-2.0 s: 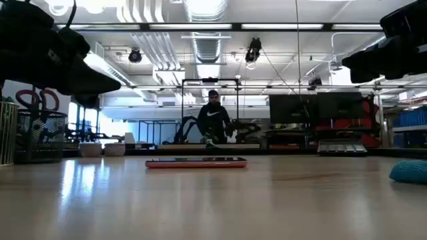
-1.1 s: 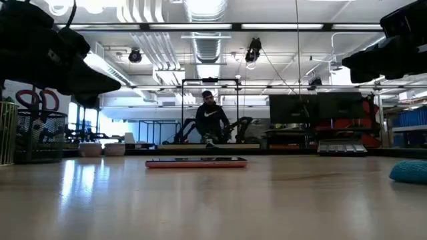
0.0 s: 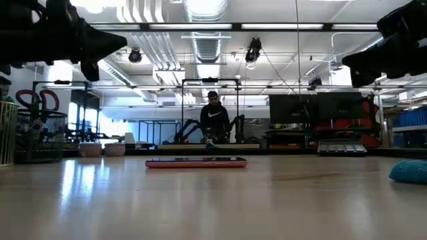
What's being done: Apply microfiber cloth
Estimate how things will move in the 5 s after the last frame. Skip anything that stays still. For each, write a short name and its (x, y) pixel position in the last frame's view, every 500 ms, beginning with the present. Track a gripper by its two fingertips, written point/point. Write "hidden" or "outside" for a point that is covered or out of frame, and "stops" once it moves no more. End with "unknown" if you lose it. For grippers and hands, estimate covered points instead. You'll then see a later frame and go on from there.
left gripper: (127, 41)/(125, 44) (149, 52)/(150, 61) (155, 85)/(156, 90) (160, 117)/(162, 119) (168, 145)/(171, 143) (171, 139)/(176, 137) (173, 151)/(177, 147) (173, 157)/(177, 156) (167, 157)/(171, 155) (163, 159)/(168, 158) (160, 155)/(165, 154)
right gripper: (342, 61)/(344, 63) (336, 42)/(338, 45) (314, 52)/(316, 55) (291, 62)/(293, 65) (263, 93)/(266, 96) (231, 133)/(229, 130) (222, 146)/(218, 141) (222, 150)/(216, 142) (222, 166)/(217, 153) (214, 159)/(207, 145) (208, 153)/(202, 140)

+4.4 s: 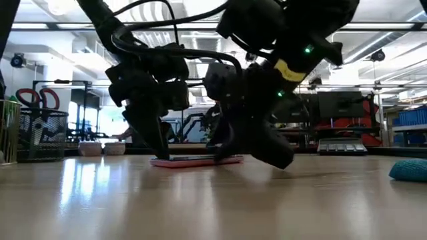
pink smartphone: (197, 161) (195, 157) (194, 153) (189, 147) (195, 145) (227, 135) (226, 134) (223, 135) (228, 141) stops
left gripper: (164, 159)/(169, 159) (161, 156)/(166, 155) (157, 152)/(163, 151) (159, 148)/(164, 146) (159, 138)/(165, 135) (185, 115)/(189, 112) (185, 115)/(187, 118) (196, 133)/(189, 135) (200, 138)/(194, 140) stops
right gripper: (215, 161)/(207, 146) (209, 155)/(203, 141) (204, 148)/(198, 136) (193, 143)/(187, 133) (189, 142)/(188, 130) (216, 127)/(216, 121) (211, 127)/(213, 121) (209, 127)/(211, 121) (213, 135)/(216, 129) (283, 90)/(252, 69) (352, 45)/(289, 9)

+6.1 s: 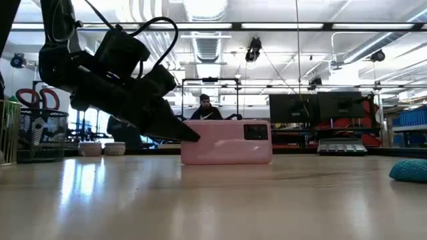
pink smartphone: (227, 142) (227, 142) (227, 142) (228, 142) (228, 142) (226, 142) (215, 141) (203, 132) (190, 118) (200, 115) (215, 117)
teal microfiber cloth: (416, 171) (416, 171) (416, 171) (416, 171) (416, 171) (406, 169) (353, 155) (314, 149) (284, 147) (272, 151) (271, 153)
orange spray bottle: hidden hidden hidden hidden hidden hidden (410, 83) (378, 73) (325, 57) (317, 72) (385, 77)
left gripper: (199, 139)/(193, 140) (199, 139)/(193, 140) (199, 139)/(193, 140) (199, 139)/(193, 140) (199, 139)/(193, 140) (196, 138)/(190, 139) (183, 135)/(178, 136) (173, 125)/(168, 127) (164, 110)/(159, 112) (175, 108)/(170, 110) (191, 111)/(185, 114)

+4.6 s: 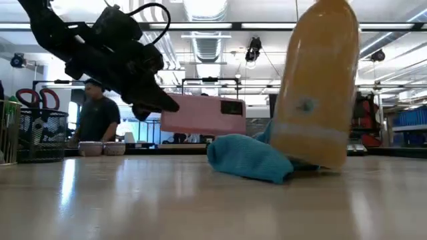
pink smartphone: (204, 115) (218, 118) (224, 112) (216, 113) (207, 114) (200, 114) (197, 111) (198, 110) (201, 106) (209, 94) (222, 71)
orange spray bottle: (318, 77) (402, 77) (362, 83) (363, 85) (365, 86) (345, 86) (266, 82) (273, 83) stops
left gripper: (179, 109)/(173, 111) (194, 112)/(187, 115) (199, 106)/(193, 109) (191, 106)/(185, 109) (182, 106)/(177, 108) (175, 104)/(169, 106) (172, 100)/(167, 103) (173, 99)/(167, 102) (175, 96)/(169, 99) (182, 87)/(176, 90) (196, 70)/(190, 74)

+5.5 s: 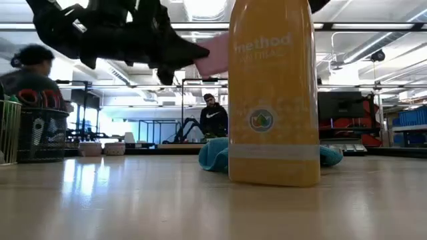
pink smartphone: (235, 47) (232, 49) (222, 47) (222, 53) (221, 59) (226, 48) (233, 32) (239, 23) (241, 24) (240, 24) (240, 19)
orange spray bottle: (273, 83) (265, 83) (266, 83) (266, 83) (266, 83) (266, 83) (266, 83) (264, 83) stops
left gripper: (209, 53)/(204, 58) (206, 51)/(201, 57) (195, 49)/(189, 53) (195, 54)/(189, 58) (194, 58)/(188, 63) (201, 48)/(196, 53) (211, 34)/(205, 40) (218, 25)/(213, 31) (221, 26)/(215, 32) (220, 27)/(214, 33) (220, 21)/(214, 27)

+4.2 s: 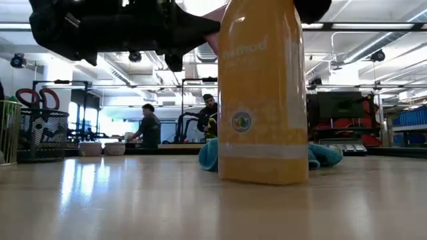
pink smartphone: (241, 24) (240, 24) (241, 15) (241, 7) (241, 2) (240, 5) (239, 7) (240, 11) (241, 15) (240, 17) (235, 14)
left gripper: (221, 27)/(215, 33) (220, 27)/(214, 33) (220, 17)/(215, 23) (221, 7)/(215, 14) (220, 3)/(215, 10) (218, 7)/(213, 13) (216, 10)/(211, 17) (215, 13)/(211, 20) (215, 14)/(214, 23) (213, 13)/(213, 23) (208, 8)/(208, 18)

